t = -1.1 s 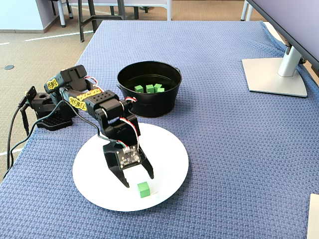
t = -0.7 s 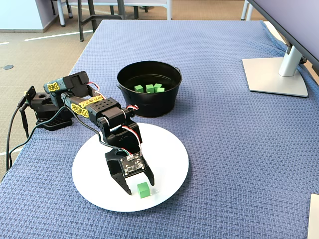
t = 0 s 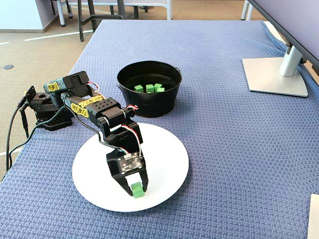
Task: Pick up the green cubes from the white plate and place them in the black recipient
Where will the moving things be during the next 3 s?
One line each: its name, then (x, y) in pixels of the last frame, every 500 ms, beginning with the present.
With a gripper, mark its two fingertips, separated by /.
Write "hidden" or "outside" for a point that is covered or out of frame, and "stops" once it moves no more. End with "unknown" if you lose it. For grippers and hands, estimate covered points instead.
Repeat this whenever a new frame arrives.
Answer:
green cube: (138, 190) (126, 122) (139, 67) (143, 78) (150, 93) stops
gripper: (135, 196)/(137, 195) (122, 130)/(124, 130) (138, 71)/(140, 71) (139, 71)/(151, 64) (112, 79)/(112, 79) (102, 102)/(102, 102) (103, 101)/(103, 101)

